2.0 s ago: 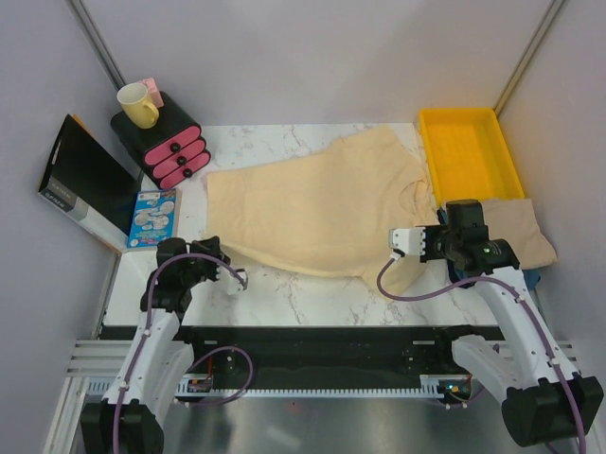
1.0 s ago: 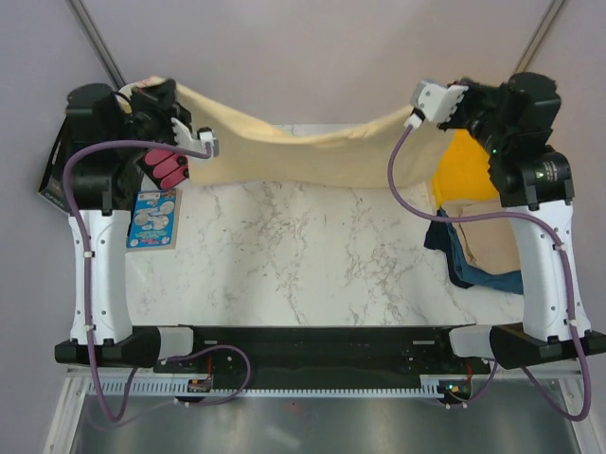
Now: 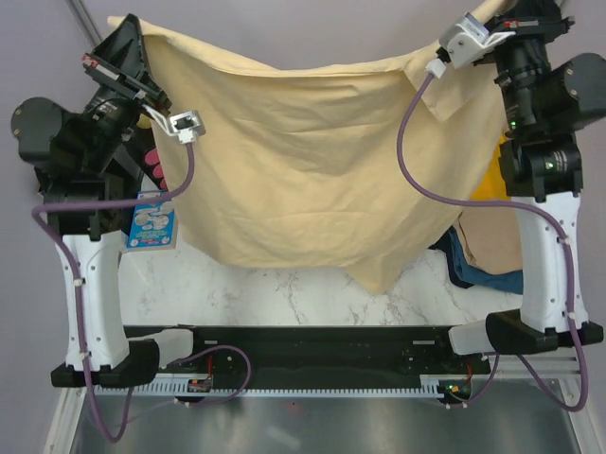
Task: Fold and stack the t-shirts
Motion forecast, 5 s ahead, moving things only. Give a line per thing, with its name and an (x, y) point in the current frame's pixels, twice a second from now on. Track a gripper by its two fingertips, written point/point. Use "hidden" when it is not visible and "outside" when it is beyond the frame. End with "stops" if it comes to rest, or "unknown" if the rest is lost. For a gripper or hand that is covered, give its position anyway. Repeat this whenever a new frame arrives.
pale yellow t-shirt: (322, 156) (317, 112) (354, 65) (332, 180) (324, 217) (324, 216) (323, 214) (323, 212) stops
robot's left gripper: (140, 17)/(140, 17) (168, 3)/(168, 3) (140, 13)/(140, 13) (217, 224)/(217, 224) (216, 246)/(216, 246) (214, 257)/(214, 257) (208, 255)/(208, 255) (204, 252)/(204, 252) (204, 250)/(204, 250) (204, 249)/(204, 249) (202, 227)/(196, 255)
robot's right gripper: outside outside outside (430, 211)/(430, 211) (429, 241)/(429, 241) (432, 247)/(432, 247) (421, 226)/(421, 226) (418, 215)/(418, 215) (414, 208)/(414, 208) (411, 199)/(411, 199) (414, 206)/(412, 185)

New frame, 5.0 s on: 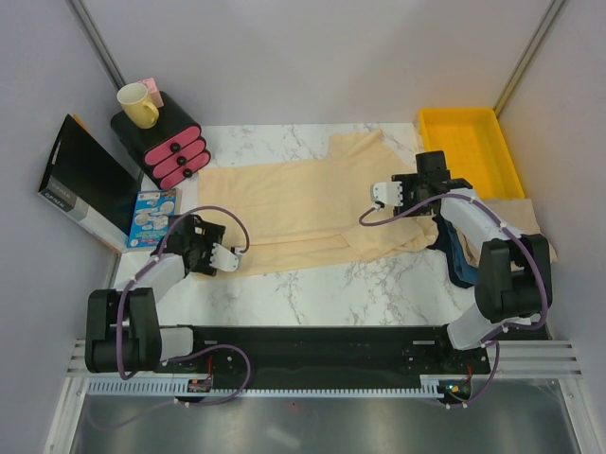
robot's left gripper: (201, 225)/(196, 253) (201, 208)/(198, 237) (221, 247)/(216, 265) (219, 264)/(212, 286) (212, 267)/(212, 267) (205, 260)/(205, 260) (189, 251)/(189, 251) (192, 242)/(188, 263) stops
robot's right gripper: (414, 206)/(413, 185) (422, 217)/(420, 201) (424, 226)/(423, 216) (423, 220)/(422, 209) (421, 220)/(420, 210) (422, 225)/(420, 210) (391, 244)/(386, 226) (386, 262)/(381, 245) (379, 257)/(375, 241) (379, 259)/(375, 241) (378, 251)/(377, 248)

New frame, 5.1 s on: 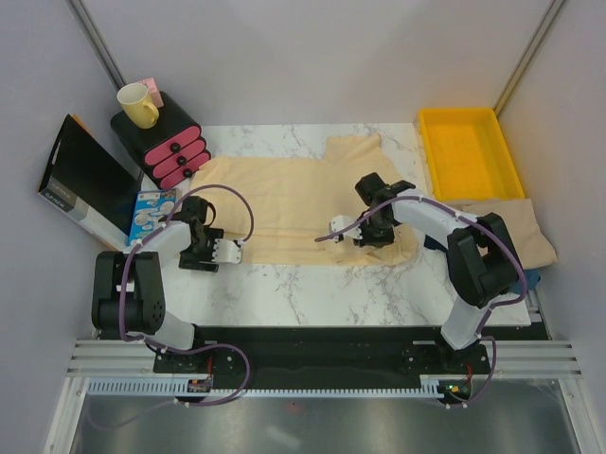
robot's left gripper: (195, 243)/(191, 265) (195, 244)/(192, 266) (195, 244)/(192, 266) (196, 245)/(193, 266) (196, 245)/(193, 267) (196, 245)/(193, 267) (196, 245)/(193, 267) (197, 245)/(194, 267) (198, 245)/(195, 267) (202, 245)/(199, 267) (214, 239)/(211, 261)
robot's right gripper: (377, 246)/(377, 244) (370, 215)/(369, 213) (363, 206)/(363, 204) (360, 195)/(362, 179) (362, 193)/(368, 172) (359, 223)/(356, 201) (346, 219)/(345, 215) (331, 196)/(331, 195) (320, 187)/(321, 171) (344, 168)/(350, 154) (358, 207)/(360, 201)

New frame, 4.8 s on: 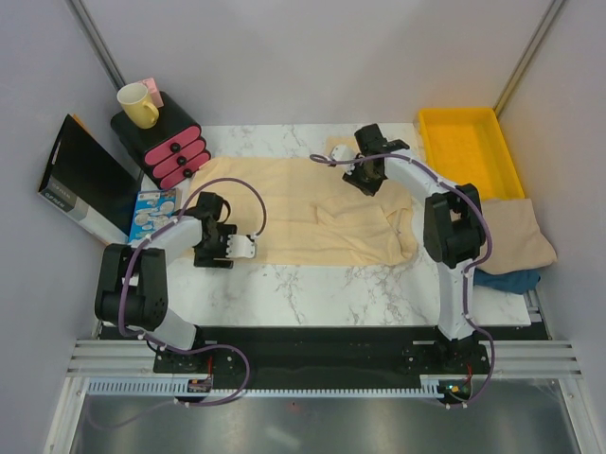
pale yellow t-shirt: (306, 206) (306, 206) (306, 206) (306, 205) (307, 204) (308, 202) (309, 199) stops
robot's right gripper: (365, 194)/(367, 189) (355, 207)/(358, 203) (356, 206)/(357, 203) (359, 200)/(362, 196) (360, 198)/(360, 198) (369, 189)/(369, 189) (373, 181)/(373, 181) (365, 184)/(371, 176) (346, 188)/(351, 182) (340, 193)/(341, 192) (344, 186)/(344, 186)

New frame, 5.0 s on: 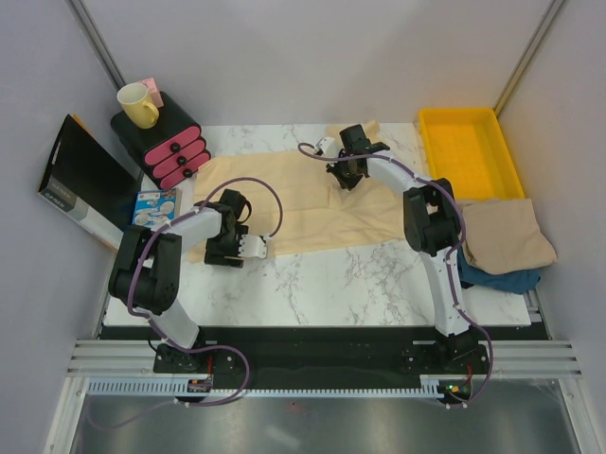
robot's right gripper: (344, 186)/(344, 186) (344, 177)/(344, 176) (351, 174)/(359, 165) (397, 199)/(403, 190) (410, 228)/(416, 219) (411, 229)/(417, 219) (409, 238)/(414, 230) (411, 233)/(412, 232) (418, 222)/(418, 222) (424, 211)/(424, 211) (428, 216)/(435, 203)

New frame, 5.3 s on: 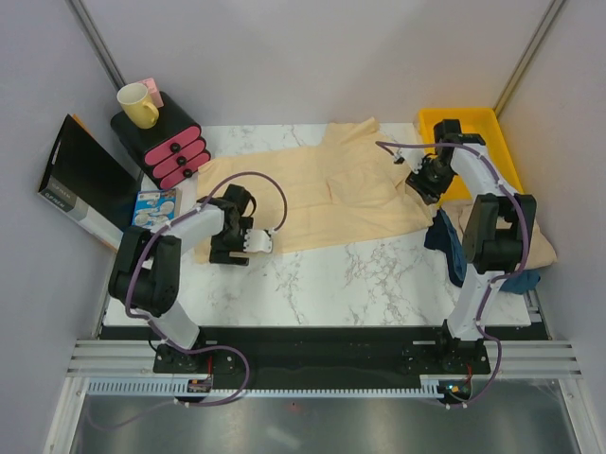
pale yellow t-shirt: (314, 192) (314, 192) (314, 192) (314, 192) (314, 193) (312, 205) (311, 231) (311, 245) stops
robot's left gripper: (222, 235)/(219, 261) (230, 208)/(233, 238) (228, 247)/(223, 277) (230, 232)/(224, 260) (230, 241)/(226, 257) (225, 262)/(225, 262) (214, 292)/(214, 292) (221, 285)/(205, 314) (226, 207)/(223, 239) (207, 174)/(212, 203) (210, 179)/(212, 207)
robot's right gripper: (426, 203)/(433, 191) (396, 202)/(401, 190) (401, 255)/(401, 237) (399, 239)/(398, 221) (402, 228)/(402, 224) (403, 245)/(403, 243) (398, 274)/(397, 272) (414, 308)/(406, 287) (372, 212)/(377, 190) (368, 165)/(383, 150) (364, 164)/(380, 153)

